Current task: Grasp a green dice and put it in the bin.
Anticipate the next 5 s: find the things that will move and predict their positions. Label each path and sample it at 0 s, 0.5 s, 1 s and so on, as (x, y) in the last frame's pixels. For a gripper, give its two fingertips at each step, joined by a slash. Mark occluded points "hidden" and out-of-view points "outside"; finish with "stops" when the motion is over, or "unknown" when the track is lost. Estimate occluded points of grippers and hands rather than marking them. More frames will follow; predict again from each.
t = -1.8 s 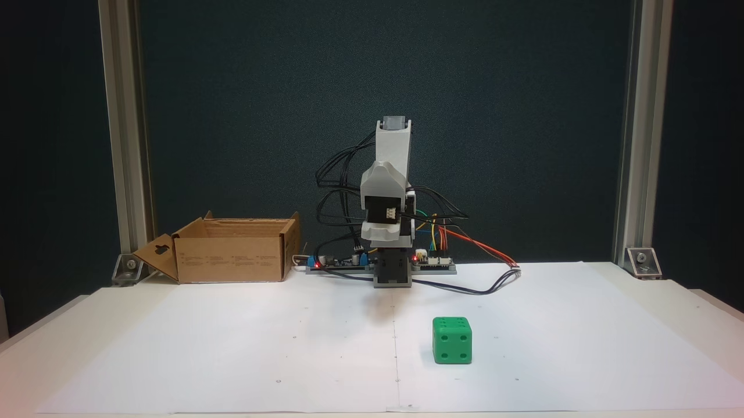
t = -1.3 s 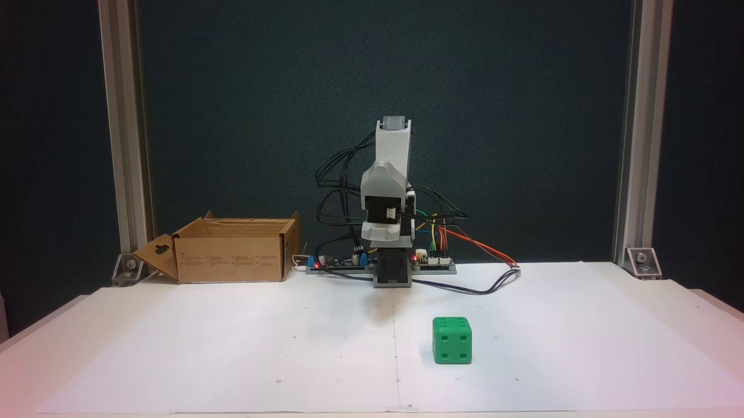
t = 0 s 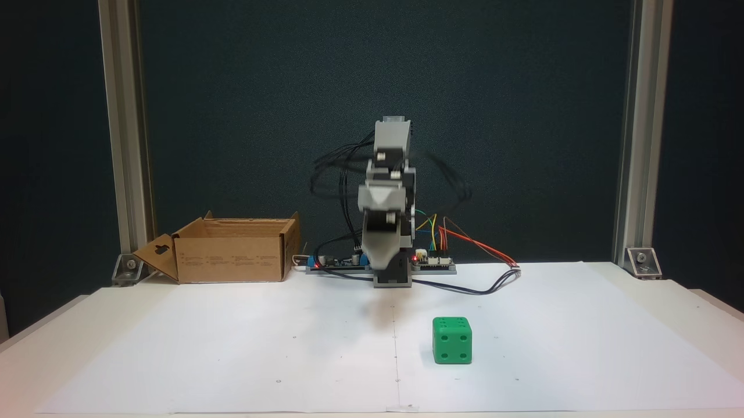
gripper: (383, 195)/(384, 242) (384, 192)/(386, 222) (418, 202)/(415, 219) (458, 247)/(452, 250) (462, 258)/(459, 258) (460, 260)/(458, 260) (452, 292)/(452, 283) (457, 300)/(455, 289) (465, 304)/(462, 291) (465, 308)/(461, 294) (468, 330)/(464, 314)

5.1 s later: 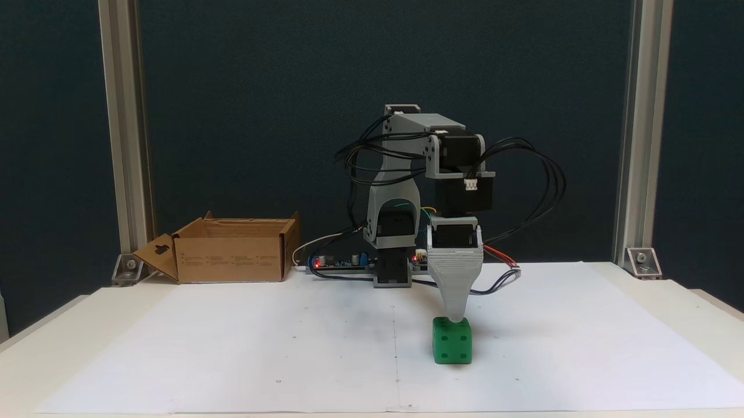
green dice: (452, 340) (452, 340) (452, 340) (452, 340) (452, 340) (450, 339) (445, 278) (374, 244) (303, 210) (244, 191) (231, 226)
gripper: (469, 333)/(464, 317) (467, 353)/(463, 332) (465, 375)/(461, 348) (460, 383)/(458, 355) (456, 382)/(455, 357) (450, 374)/(450, 361) (450, 311)/(451, 304) (439, 222)/(441, 227) (245, 184)/(265, 194) (215, 192)/(233, 198) (213, 223)/(230, 228)

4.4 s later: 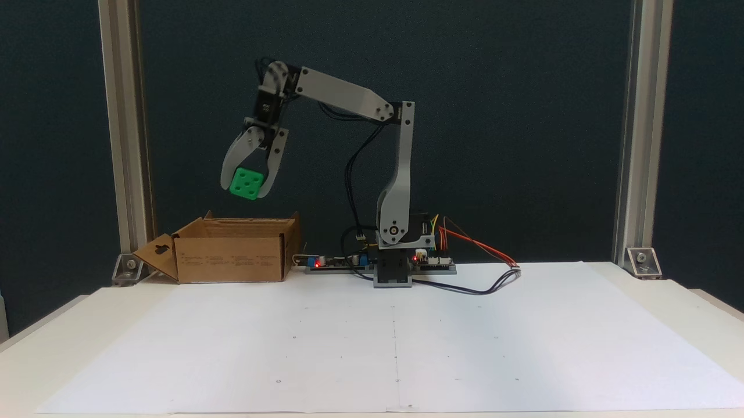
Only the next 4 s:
green dice: (246, 183) (234, 219) hidden hidden hidden hidden hidden hidden hidden
gripper: (219, 183)/(238, 190) (213, 221)/(229, 226) (183, 203)/(215, 216) (188, 70)/(217, 116) (413, 140)/(410, 183) (386, 133)/(389, 188) (380, 167)/(382, 221) (403, 121)/(405, 173) (401, 146)/(403, 195)

